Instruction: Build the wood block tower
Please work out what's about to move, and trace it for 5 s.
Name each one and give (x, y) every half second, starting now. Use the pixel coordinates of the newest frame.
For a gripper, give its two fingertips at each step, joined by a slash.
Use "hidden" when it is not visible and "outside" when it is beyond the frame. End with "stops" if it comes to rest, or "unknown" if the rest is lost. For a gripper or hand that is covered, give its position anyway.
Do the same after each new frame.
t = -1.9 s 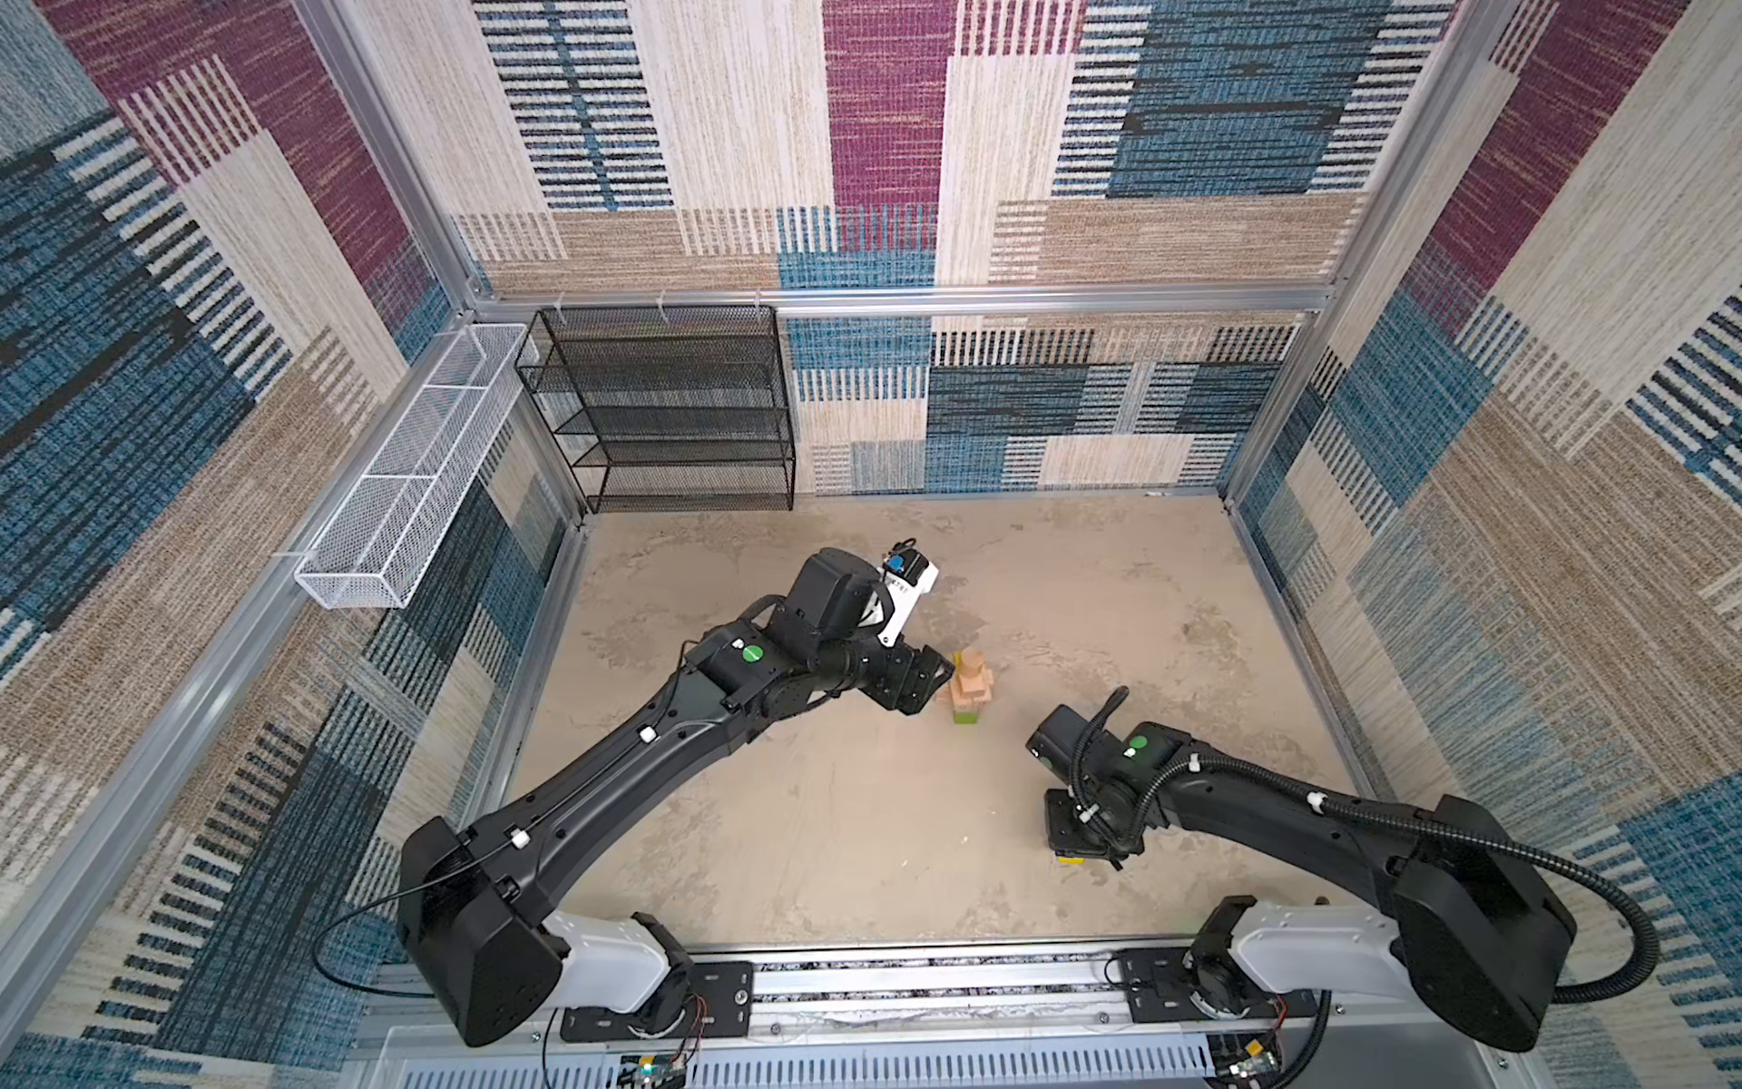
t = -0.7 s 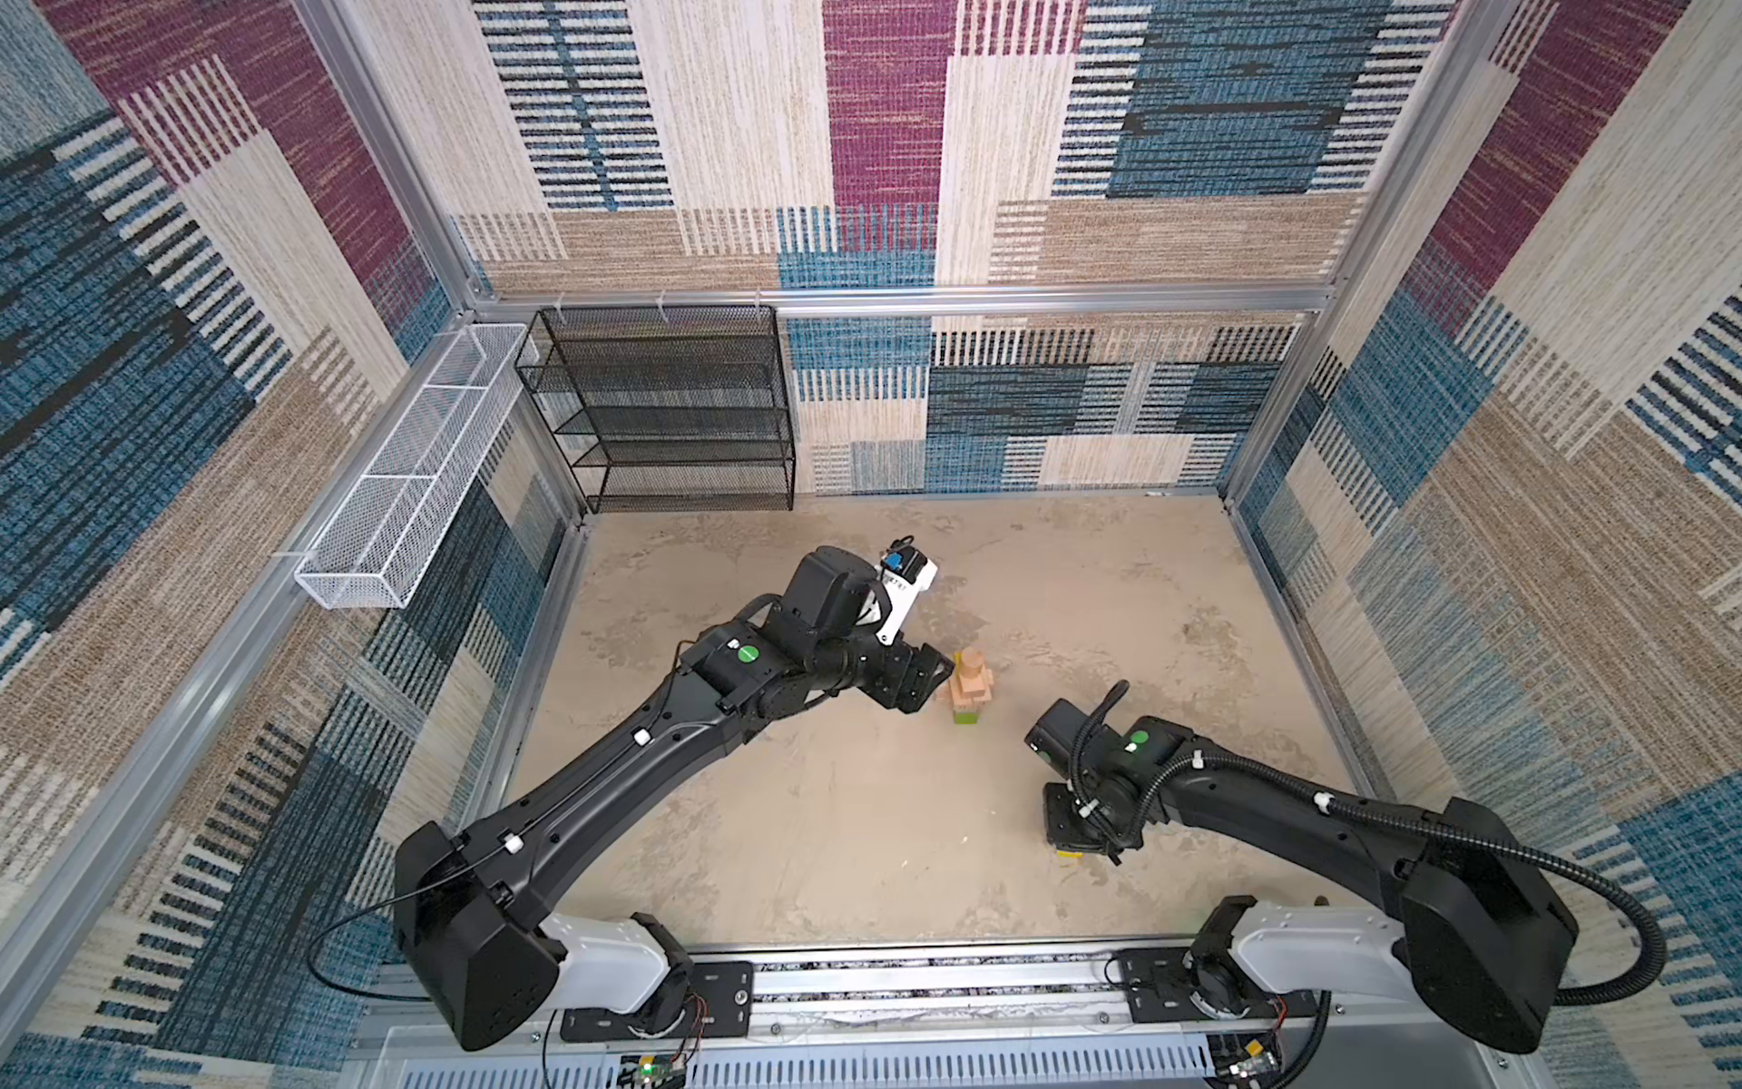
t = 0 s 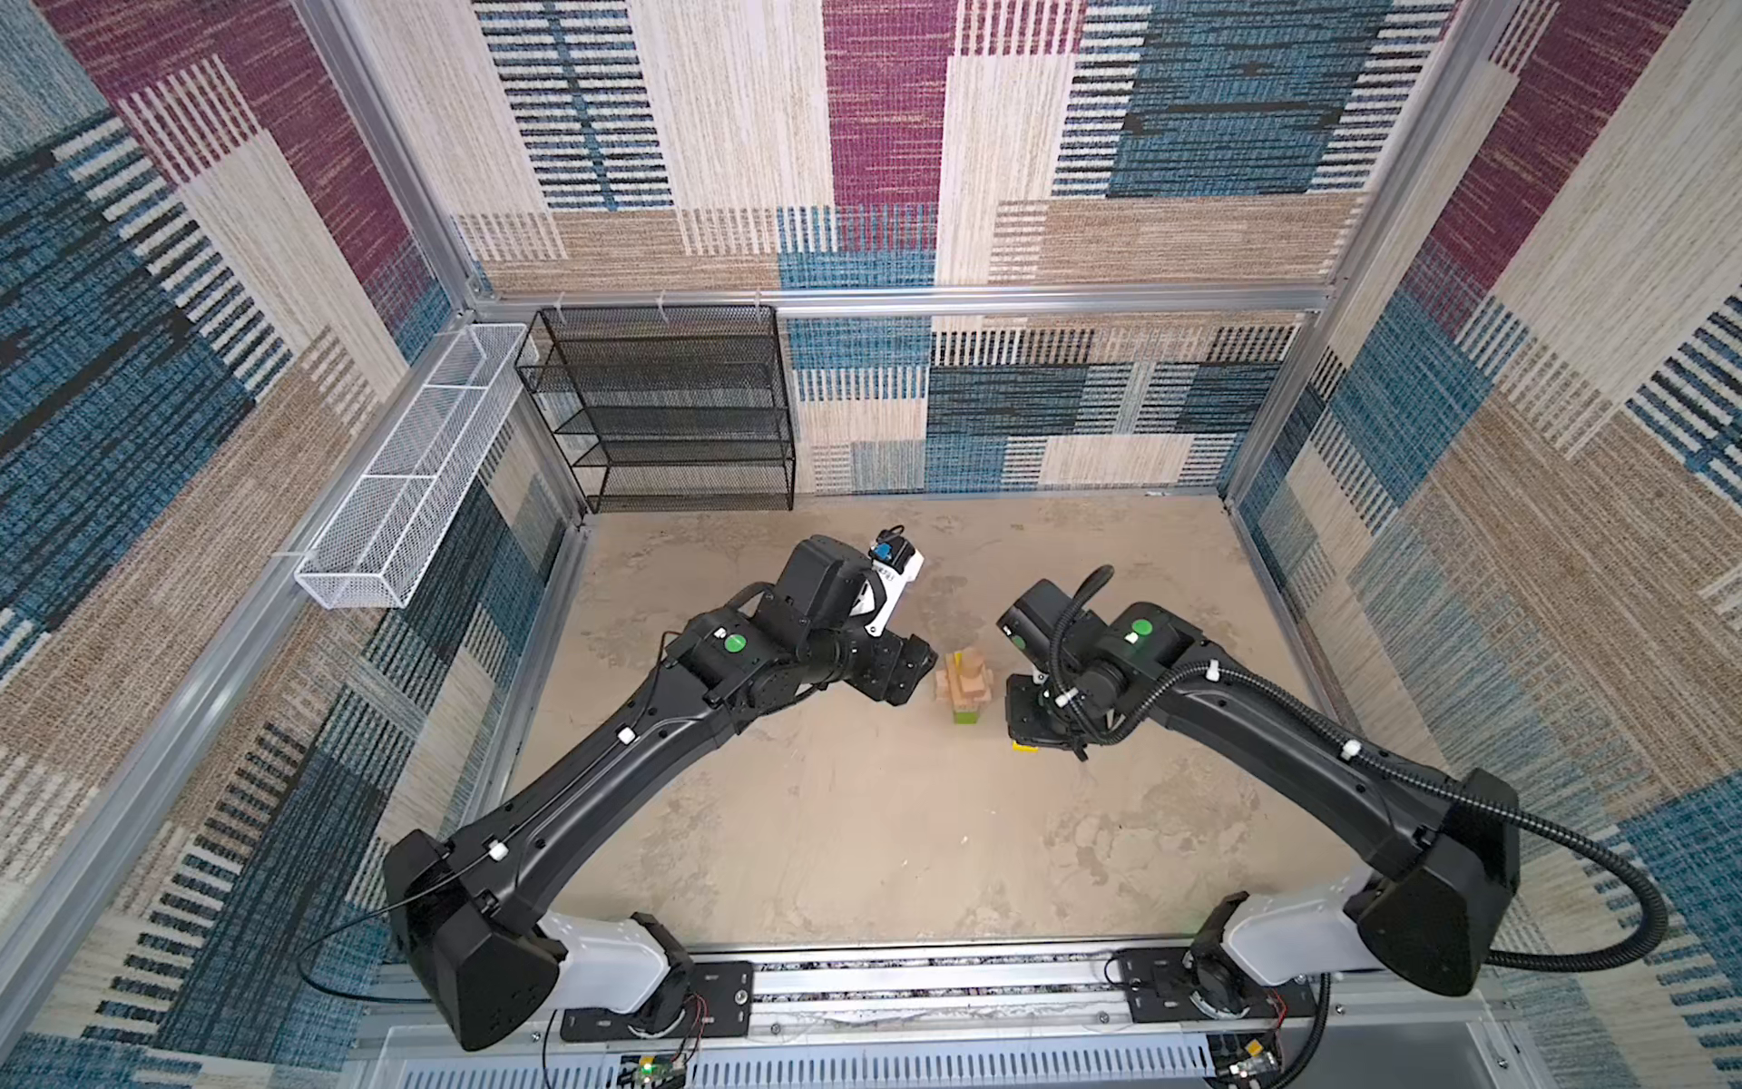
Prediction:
yellow block: (1021, 738) (999, 671) hidden hidden (972, 642) (974, 652) stops
robot's right gripper: (1014, 734)/(1035, 736) (998, 659)/(1019, 660) (973, 641)/(993, 639) (962, 629)/(982, 627) (963, 636)/(983, 635) (966, 648)/(986, 646) (968, 653)/(988, 651) (965, 652)/(984, 650) stops

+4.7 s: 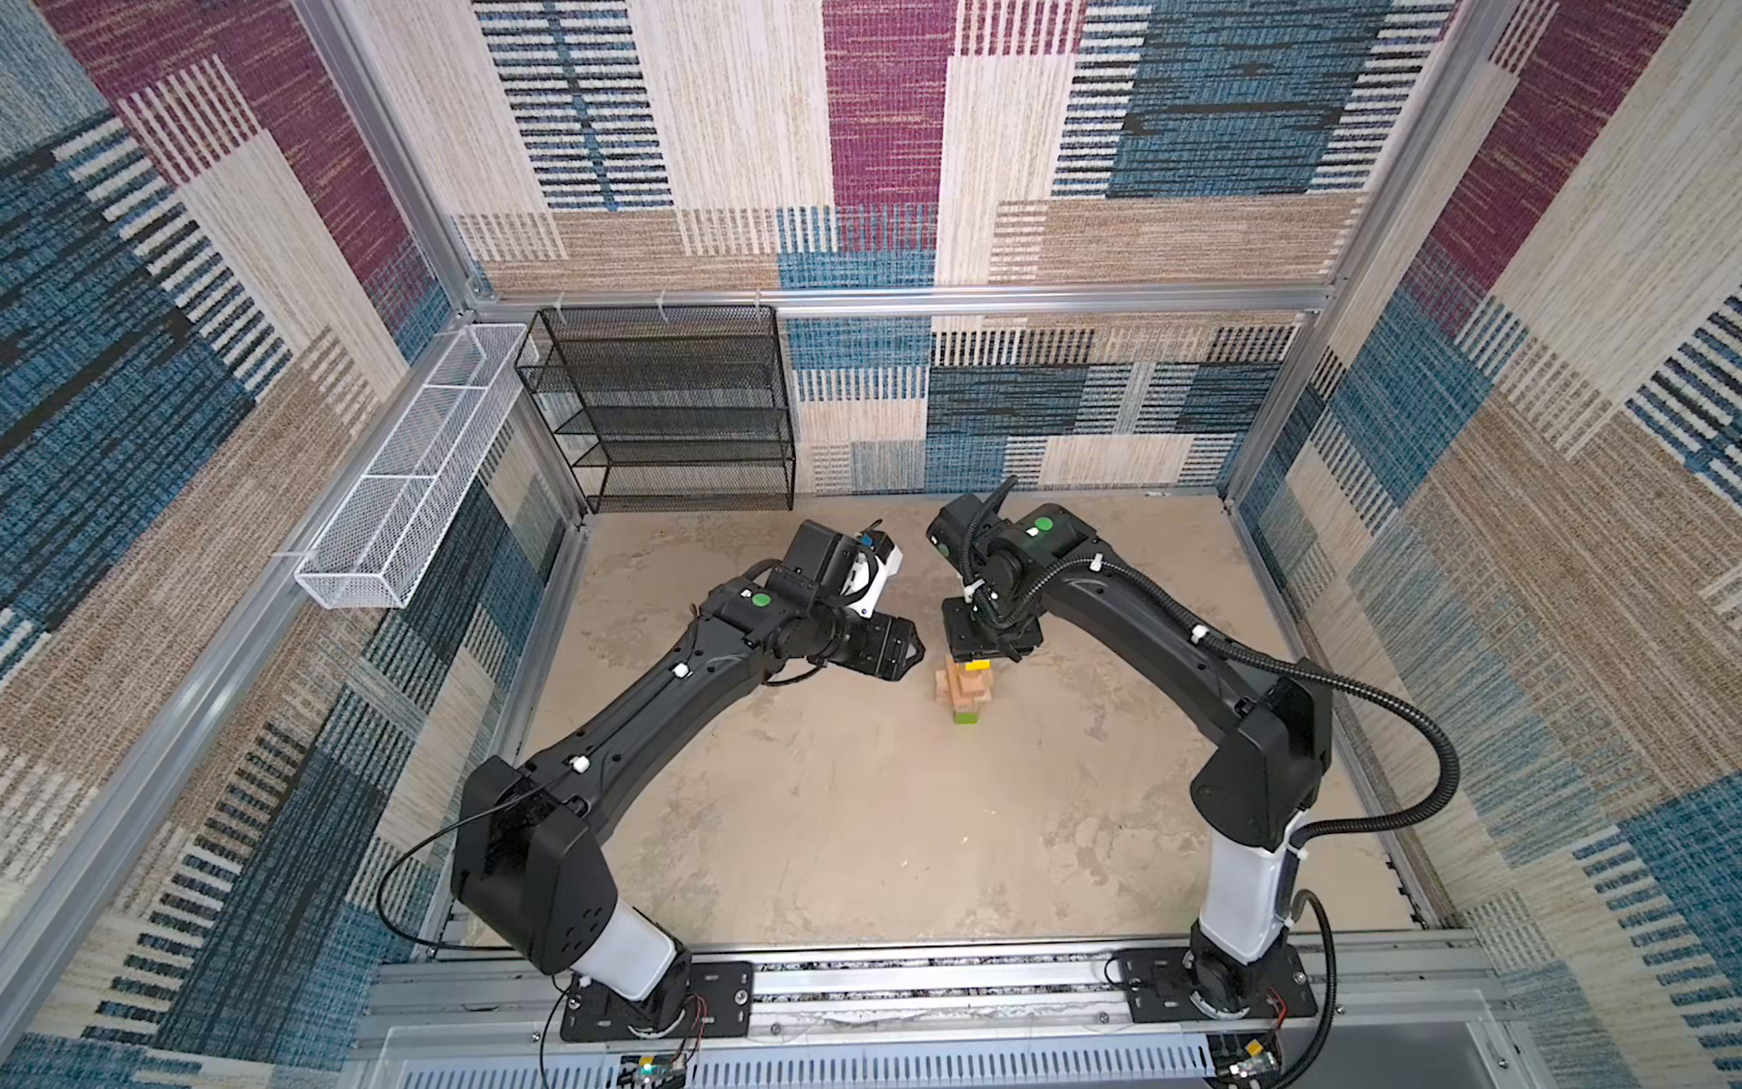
robot's left gripper: (874, 641)/(922, 654) (874, 641)/(922, 654) (865, 632)/(915, 646) (821, 603)/(877, 621) (670, 545)/(755, 544) (633, 598)/(711, 585) (633, 659)/(707, 651) (662, 670)/(732, 669) (672, 658)/(740, 662) (659, 653)/(728, 653) (643, 655)/(712, 647)
robot's right gripper: (957, 656)/(991, 652) (949, 649)/(994, 645) (939, 627)/(994, 623) (931, 567)/(986, 562) (1083, 479)/(1159, 493) (1237, 527)/(1320, 559) (1190, 630)/(1264, 654) (1163, 646)/(1235, 661) (1138, 644)/(1209, 647) (1105, 647)/(1172, 639) (1132, 633)/(1202, 638)

